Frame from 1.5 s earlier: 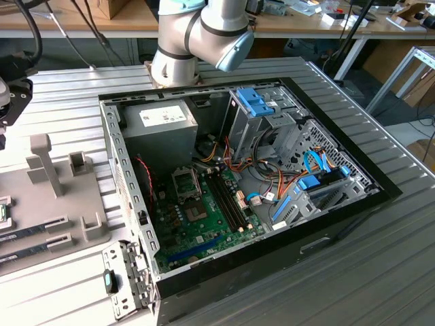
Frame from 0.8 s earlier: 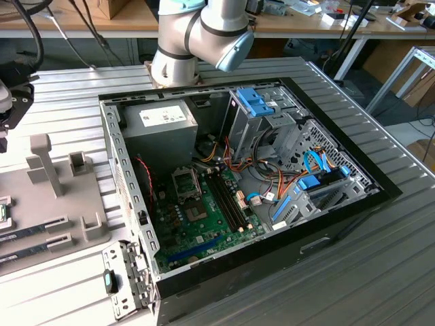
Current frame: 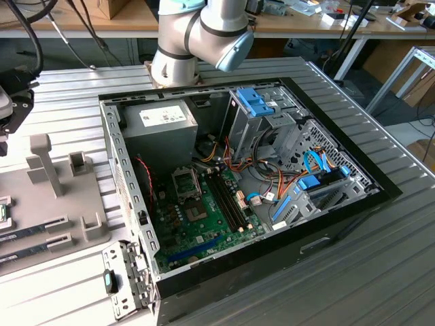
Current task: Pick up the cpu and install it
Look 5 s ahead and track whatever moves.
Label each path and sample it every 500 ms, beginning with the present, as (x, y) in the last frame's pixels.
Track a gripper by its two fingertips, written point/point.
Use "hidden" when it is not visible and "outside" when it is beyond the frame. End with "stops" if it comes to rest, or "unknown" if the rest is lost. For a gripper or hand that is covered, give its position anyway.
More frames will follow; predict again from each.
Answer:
gripper: (2, 151)/(1, 151) outside outside outside outside outside outside outside stops

